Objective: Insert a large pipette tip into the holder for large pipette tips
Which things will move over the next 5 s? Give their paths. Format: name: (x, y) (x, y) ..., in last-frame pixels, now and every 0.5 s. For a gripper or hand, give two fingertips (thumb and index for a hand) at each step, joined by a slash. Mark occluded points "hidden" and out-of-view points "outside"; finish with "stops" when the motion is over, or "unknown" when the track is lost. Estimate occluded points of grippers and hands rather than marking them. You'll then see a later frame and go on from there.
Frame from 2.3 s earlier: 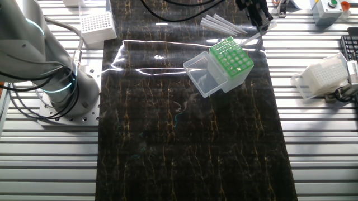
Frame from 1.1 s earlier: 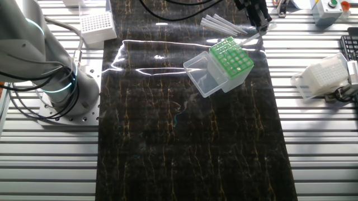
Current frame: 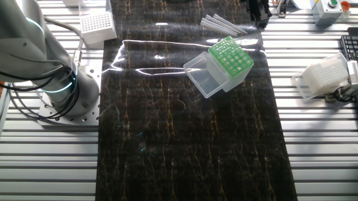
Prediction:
large clear pipette tip: (246, 46) (251, 51) (258, 56) stops
gripper: (258, 29)/(259, 31) (258, 27)/(260, 31) (259, 29)/(259, 29) (260, 22)/(260, 22) (261, 15)/(261, 20) (260, 25)/(260, 30) (260, 30)/(260, 35) (259, 30)/(259, 35) (259, 32)/(259, 33) stops

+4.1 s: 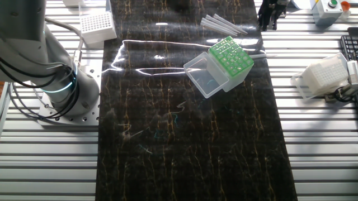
gripper: (258, 33)/(258, 34) (256, 34)/(256, 34) (256, 33)/(256, 33) (255, 35)/(255, 39) (252, 40)/(252, 44) (253, 35)/(253, 40) (252, 24)/(252, 25) (237, 25)/(237, 25) (229, 20)/(229, 21) (229, 16)/(228, 20) (228, 20)/(227, 24)

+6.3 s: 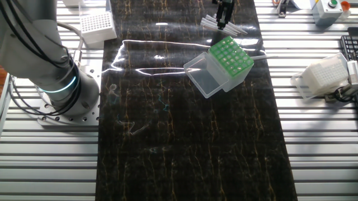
large clear pipette tip: (219, 29) (219, 29) (219, 29) (219, 29) (219, 29) (219, 29) (219, 29) (219, 29) (219, 29) (221, 26) (223, 23)
large clear pipette tip: (230, 24) (230, 24) (230, 24) (230, 24) (230, 24) (230, 24) (230, 24) (230, 23) (233, 19) (237, 16) (241, 13)
gripper: (222, 27)/(221, 31) (218, 28)/(217, 32) (216, 27)/(215, 31) (216, 27)/(215, 31) (214, 28)/(213, 32) (212, 31)/(211, 31) (213, 30)/(212, 32) (212, 29)/(211, 33) (213, 29)/(212, 33) (214, 27)/(214, 28) (217, 23)/(216, 24)

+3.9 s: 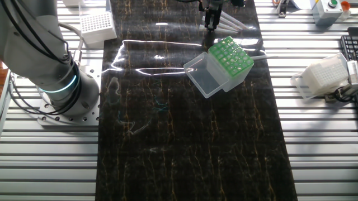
large clear pipette tip: (218, 30) (220, 27) (222, 24) (225, 18) (229, 10) (229, 11) (224, 24) (225, 32) (224, 35) (221, 38) (219, 40)
large clear pipette tip: (233, 20) (237, 17) (241, 13) (245, 10) (251, 6) (253, 4) hidden hidden hidden hidden hidden
gripper: (212, 30)/(211, 34) (213, 27)/(213, 29) (216, 24)/(216, 25) (222, 17)/(222, 19) (222, 9)/(222, 11) (221, 11)/(221, 13) (216, 22)/(216, 24) (218, 32)/(217, 34) (216, 36)/(216, 38) (213, 38)/(213, 40) (210, 41)/(210, 43)

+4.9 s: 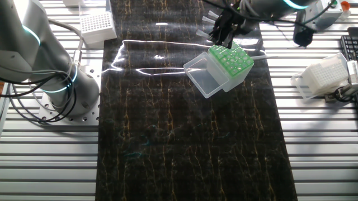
clear tip holder box with green rack: (222, 66) (223, 66) (225, 65) (226, 65) (224, 65) (222, 63) (227, 57) stops
large clear pipette tip: (259, 58) (259, 58) (259, 58) (259, 58) (259, 58) (259, 58) hidden (250, 26) (264, 21) (274, 21) (277, 21)
large clear pipette tip: (218, 40) (222, 40) (226, 40) (230, 39) (232, 38) (231, 38) (231, 38) (229, 38) stops
human hand: outside outside outside outside (206, 50)/(204, 58) (208, 61)/(205, 67) (212, 60)/(209, 67) (208, 53)/(206, 61) (201, 30)/(197, 45) (211, 20)/(204, 46) (220, 23)/(208, 52)
gripper: (211, 39)/(210, 41) (211, 44)/(211, 46) (215, 42)/(215, 44) (224, 38)/(224, 40) (224, 38)/(224, 40) (225, 38)/(225, 40) (223, 38)/(223, 40) (221, 39)/(221, 41) (221, 39)/(221, 41) (221, 38)/(221, 40) (219, 39)/(219, 41)

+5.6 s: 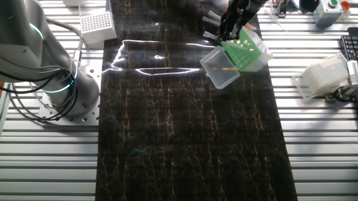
clear tip holder box with green rack: (237, 56) (243, 58) stops
large clear pipette tip: (224, 42) (220, 44) (222, 44) (224, 43) (232, 44) (229, 51) stops
gripper: (218, 40)/(218, 42) (213, 43)/(213, 44) (213, 42)/(213, 44) (218, 43)/(218, 44) (224, 44)/(224, 46) (229, 42)/(229, 45) (228, 38)/(229, 48) (222, 37)/(222, 46) (209, 46)/(209, 46) (203, 47)/(203, 47) (201, 48)/(201, 48)

